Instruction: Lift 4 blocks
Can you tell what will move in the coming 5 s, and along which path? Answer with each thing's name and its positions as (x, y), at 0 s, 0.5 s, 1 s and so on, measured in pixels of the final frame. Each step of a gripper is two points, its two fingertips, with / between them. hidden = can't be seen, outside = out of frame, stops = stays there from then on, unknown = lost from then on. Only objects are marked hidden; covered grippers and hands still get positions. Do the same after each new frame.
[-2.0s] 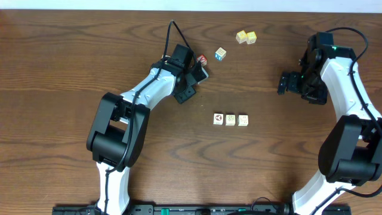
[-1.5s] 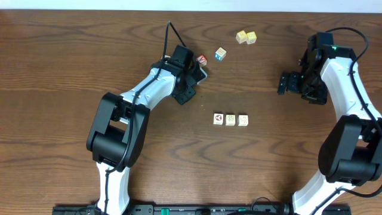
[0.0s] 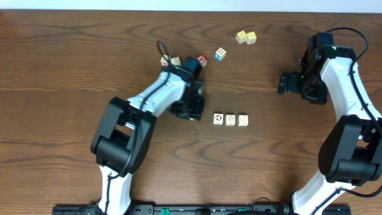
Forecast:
robot's left gripper: (191, 118)/(199, 119) (200, 122)/(208, 123) (200, 118)/(208, 119) (198, 121)/(206, 122) (200, 123)/(208, 124) (201, 121)/(209, 122) (199, 121)/(211, 122) (199, 122)/(211, 122) (198, 122)/(210, 123) (199, 119)/(208, 120) (200, 119)/(208, 119)

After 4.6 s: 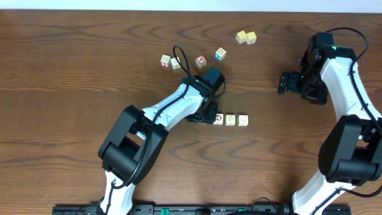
robot's left gripper: (199, 119)/(208, 119) (200, 119)/(208, 119) (201, 120)/(209, 120) (201, 120)/(211, 120) (202, 121)/(210, 121) (201, 120)/(210, 121) (202, 119)/(210, 120) (201, 119)/(211, 120) (201, 117)/(212, 118) (193, 102)/(204, 101) (112, 112)/(134, 100)

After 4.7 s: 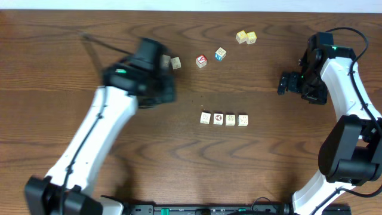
robot's left gripper: (160, 97)/(172, 94) (107, 120)/(129, 106) (110, 123)/(129, 111) (130, 125)/(141, 120) (129, 123)/(147, 116) (132, 122)/(144, 118) (136, 121)/(143, 118) (150, 119)/(158, 116) (152, 121)/(158, 118) (156, 119)/(157, 118) (159, 119)/(159, 118)
robot's right gripper: (281, 93)/(309, 101) (281, 92)/(309, 100) (259, 87)/(277, 98) (264, 107)/(279, 113) (269, 117)/(296, 128) (270, 122)/(276, 125) (265, 123)/(272, 128) (262, 119)/(267, 123) (263, 121)/(263, 121) (250, 118)/(250, 118) (249, 119)/(249, 119)

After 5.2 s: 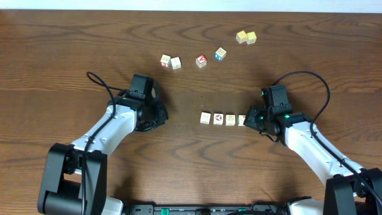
robot's left gripper: (163, 120)/(163, 119) (177, 115)/(178, 115) (183, 110)/(184, 109) (188, 114)/(189, 114) (192, 116)/(193, 116) (195, 116)/(196, 116) (195, 116)/(196, 116) (198, 117)/(199, 117) (199, 117)/(199, 117) stops

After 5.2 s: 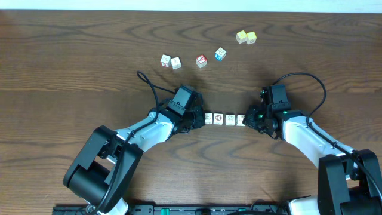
robot's left gripper: (201, 119)/(202, 119) (201, 119)/(202, 119) (201, 119)/(202, 119) (201, 119)/(202, 119) (201, 119)/(202, 119) (201, 119)/(202, 119) (201, 119)/(202, 119) (199, 118)/(200, 117) (196, 113)/(197, 113) (199, 115)/(200, 115) (201, 117)/(202, 117)

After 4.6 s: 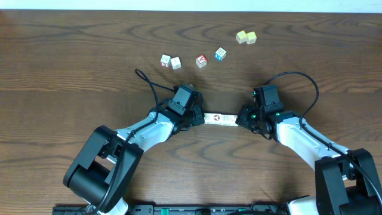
robot's left gripper: (199, 115)/(200, 115) (201, 117)/(202, 117) (201, 119)/(202, 118) (201, 119)/(202, 118) (199, 119)/(200, 119) (187, 115)/(203, 111) (158, 105)/(177, 97) stops
robot's right gripper: (240, 118)/(240, 118) (240, 118)/(240, 118) (240, 116)/(240, 116) (240, 116)/(240, 116) (247, 115)/(248, 116) (238, 109)/(261, 120) (253, 109)/(274, 123) stops

